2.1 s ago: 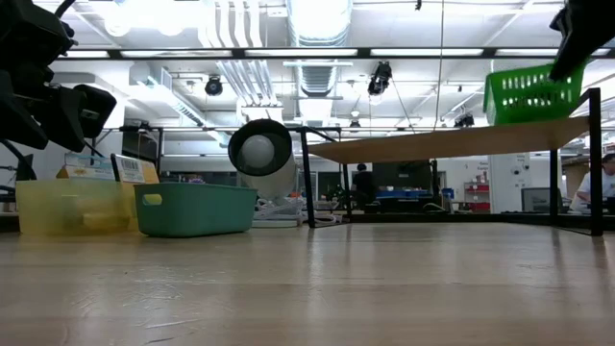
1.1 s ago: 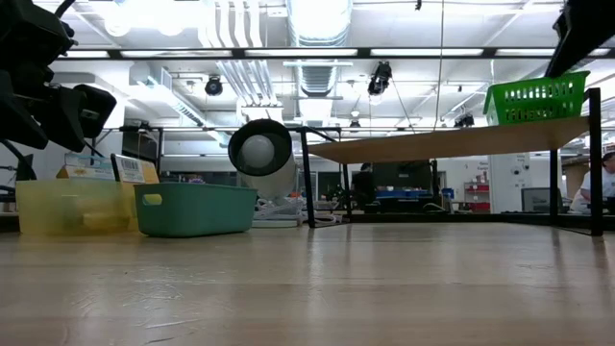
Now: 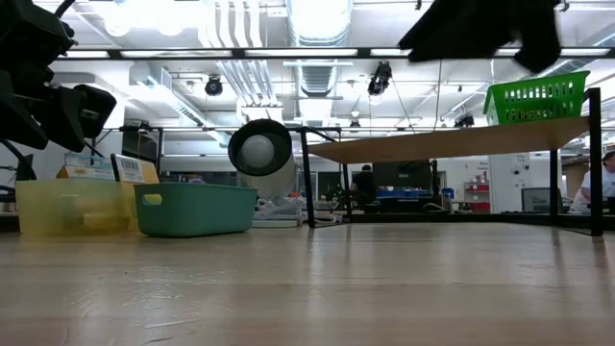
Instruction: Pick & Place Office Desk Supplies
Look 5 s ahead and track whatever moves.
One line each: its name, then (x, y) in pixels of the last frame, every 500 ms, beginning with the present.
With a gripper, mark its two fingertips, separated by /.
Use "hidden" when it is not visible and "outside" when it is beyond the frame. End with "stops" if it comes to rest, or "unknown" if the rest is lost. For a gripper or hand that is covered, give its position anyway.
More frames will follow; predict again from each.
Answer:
teal plastic bin: (196, 210) (196, 210) (196, 210) (196, 210) (197, 210) (202, 209) (212, 208) (244, 210) (300, 203) (356, 200) (373, 206)
robot's right gripper: (409, 57)/(401, 47) (335, 113)/(325, 104) (252, 152)/(245, 141) (228, 186)/(221, 175) (235, 194)/(228, 185) (237, 194)/(234, 191) (237, 192)/(237, 192) (271, 195)/(271, 195) (337, 166)/(337, 166) (412, 174)/(412, 174) (427, 173)/(425, 173)

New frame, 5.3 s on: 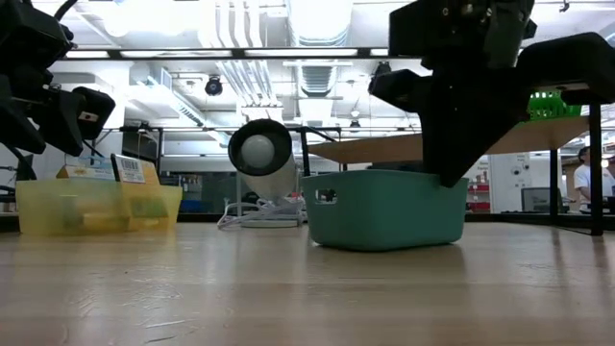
teal plastic bin: (383, 210) (383, 210) (383, 210) (383, 210) (383, 210) (383, 210) (387, 210) (385, 192) (382, 171) (379, 142) (380, 81)
robot's right gripper: (442, 184)/(431, 182) (382, 83)/(378, 93) (335, 51)/(345, 70) (308, 101)/(328, 119) (314, 155)/(335, 163) (315, 184)/(336, 187) (326, 193)/(335, 194) (330, 194)/(331, 194) (345, 159)/(345, 159) (364, 116)/(364, 116) (376, 13)/(376, 13)

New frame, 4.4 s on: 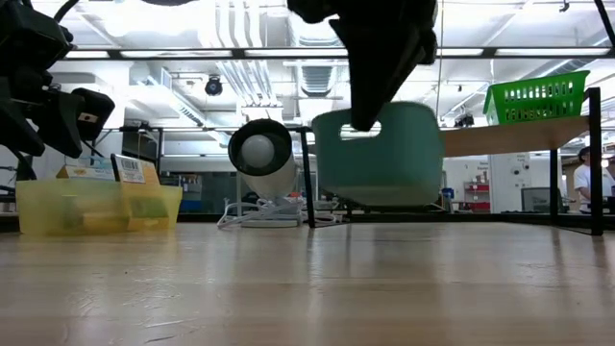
teal plastic bin: (379, 154) (379, 93) (380, 32) (403, 48) (431, 83) (435, 101) (441, 108) stops
robot's right gripper: (362, 128)/(362, 128) (376, 34)/(376, 34) outside (420, 18)/(420, 18) (436, 62)/(436, 62) (436, 87)/(436, 87) (441, 100)/(441, 100) (440, 100)/(440, 100) (423, 87)/(424, 88) (364, 19)/(363, 24) (364, 10)/(362, 19)

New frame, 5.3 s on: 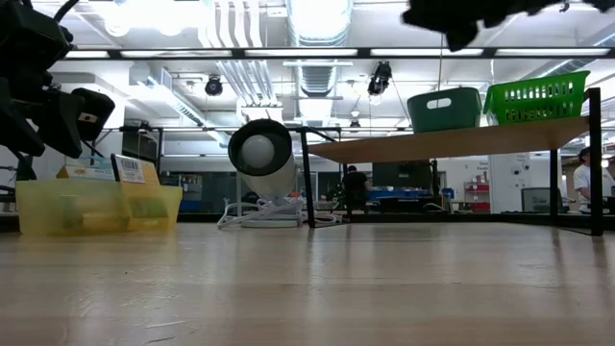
robot's right gripper: (405, 7)/(400, 18) outside outside outside outside outside outside outside outside stops

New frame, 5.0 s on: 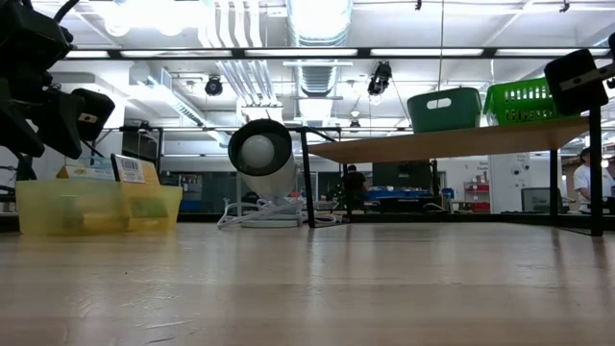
translucent yellow bin with supplies: (98, 207) (98, 207) (98, 207) (98, 207) (98, 207) (98, 207) (98, 207) (98, 207) (76, 207) (55, 207) (111, 207)
robot's left gripper: (77, 156)/(40, 154) (153, 97)/(141, 103) (163, 75)/(161, 71) (121, 99)/(119, 94) (53, 158)/(44, 159) (59, 167)/(44, 170) (57, 167)/(43, 171) (62, 178)/(52, 183) (55, 192)/(46, 196) (69, 200)/(67, 200) (108, 196)/(108, 196)

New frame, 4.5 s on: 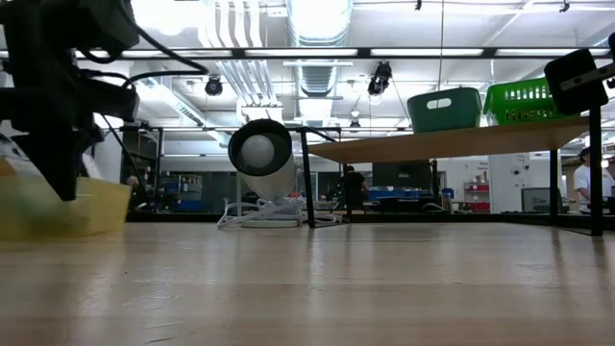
translucent yellow bin with supplies: (55, 207) (111, 207) (167, 207) (236, 206) (290, 207) (289, 207) (289, 207) (290, 191) (291, 166) (292, 140) (307, 104)
robot's left gripper: (69, 200)/(67, 200) (108, 196)/(108, 196) (181, 202)/(181, 202) (267, 196)/(266, 196) (324, 199)/(324, 199) (295, 196)/(288, 197) (282, 200)/(274, 201) (276, 205)/(276, 205) (274, 195)/(273, 195) (288, 168)/(288, 168) (296, 88)/(295, 88)

